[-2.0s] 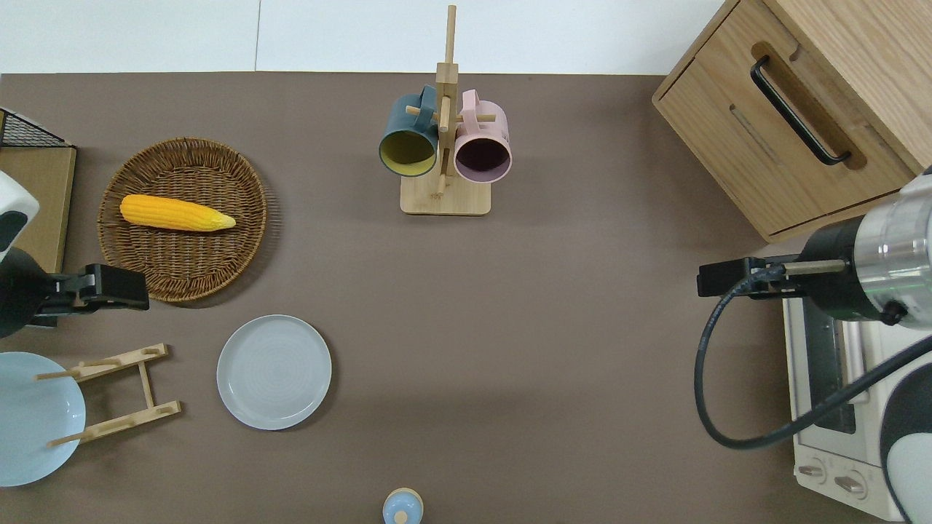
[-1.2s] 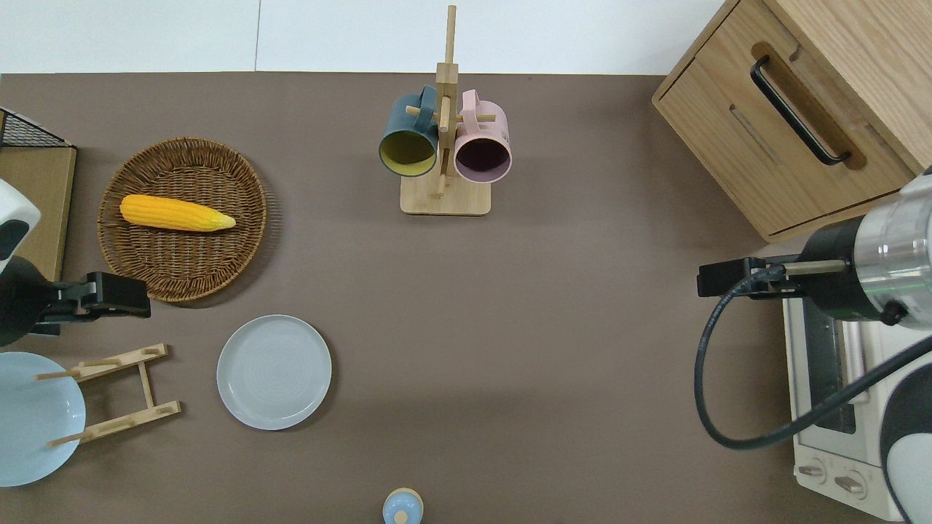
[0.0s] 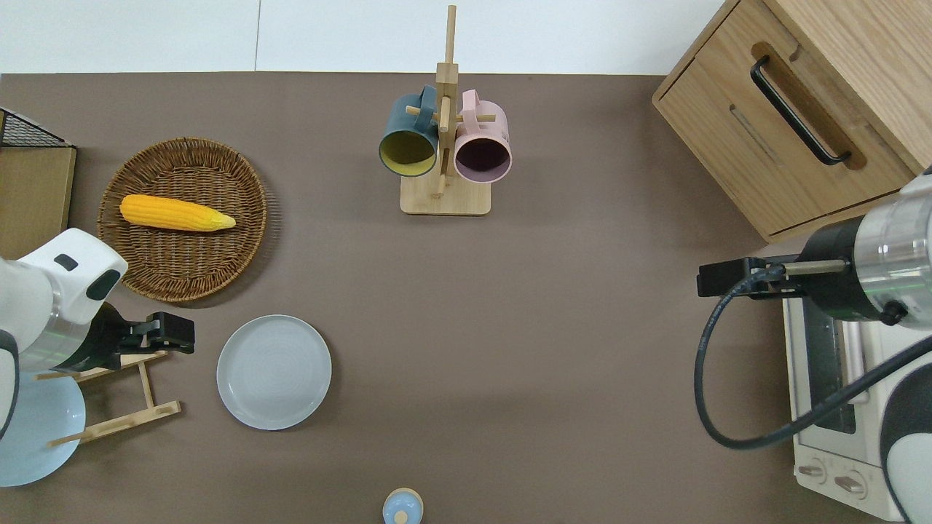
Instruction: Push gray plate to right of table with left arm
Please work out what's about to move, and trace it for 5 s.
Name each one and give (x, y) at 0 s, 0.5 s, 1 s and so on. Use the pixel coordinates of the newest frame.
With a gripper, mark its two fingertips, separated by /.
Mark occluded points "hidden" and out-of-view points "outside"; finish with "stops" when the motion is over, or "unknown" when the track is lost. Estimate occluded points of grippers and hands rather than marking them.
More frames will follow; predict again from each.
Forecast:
gray plate: (274, 371) (274, 371) (274, 371) (274, 371) (274, 371) (274, 371) (274, 371) (278, 373) (286, 376) (292, 377) (335, 378)
robot's left gripper: (189, 346)/(120, 361) (196, 350)/(136, 365) (213, 363)/(158, 377) (226, 376)/(176, 389) (232, 387)/(190, 397) (232, 391)/(197, 397) (229, 390)/(210, 393) (228, 388)/(226, 388) (229, 387)/(227, 388) (261, 387)/(259, 387) (314, 393)/(313, 394)

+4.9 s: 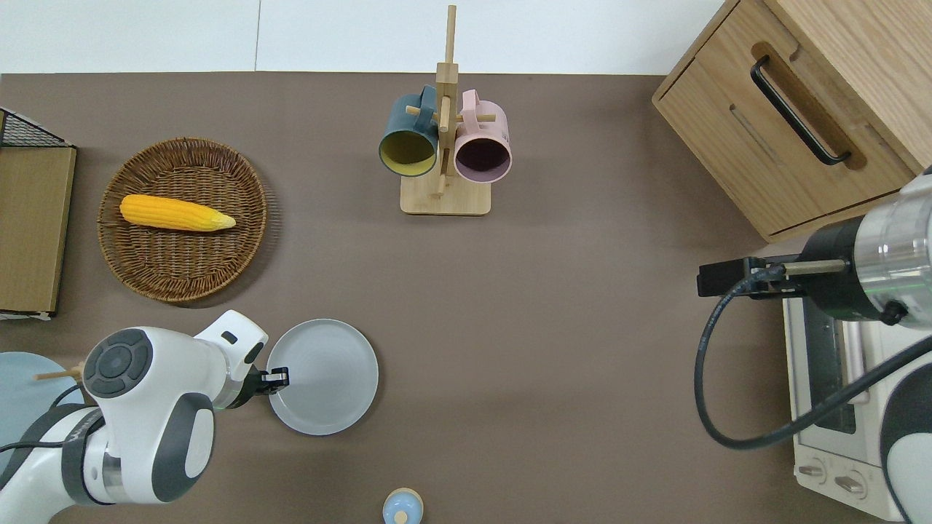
gray plate: (322, 377) (371, 380) (403, 381) (445, 375) (483, 377) (498, 378) (529, 377) (538, 378) stops
robot's left gripper: (298, 391)/(297, 391) (340, 397)/(339, 397) (371, 396)/(369, 396) (396, 394)/(395, 395) (433, 397)/(432, 397) (462, 399)/(460, 400) (484, 402)/(482, 402) (494, 402)/(493, 403) (510, 394)/(488, 404) (479, 372)/(427, 386) (366, 341)/(308, 350)

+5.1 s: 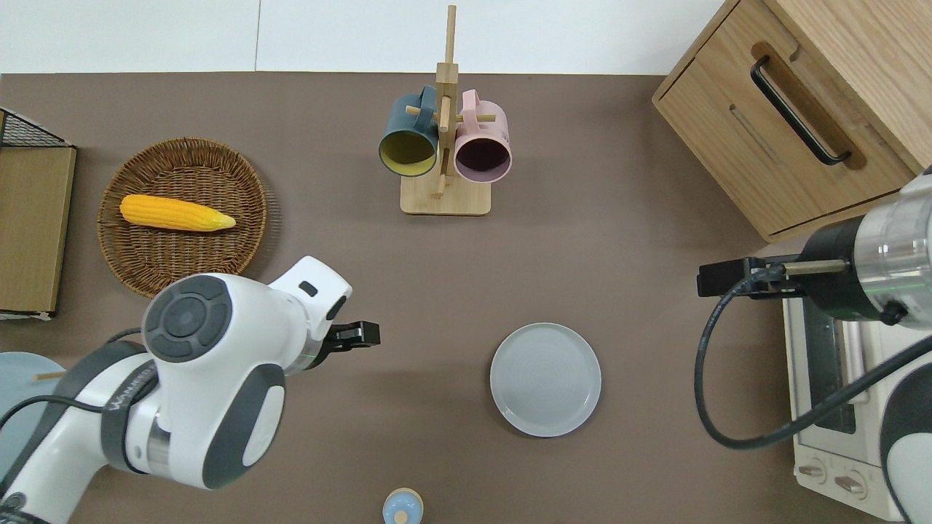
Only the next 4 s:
robot's left gripper: (336, 331)/(277, 340) (272, 308)/(209, 318) (237, 298)/(169, 308) (208, 286)/(136, 299) (170, 290)/(93, 306) (140, 306)/(60, 324) stops

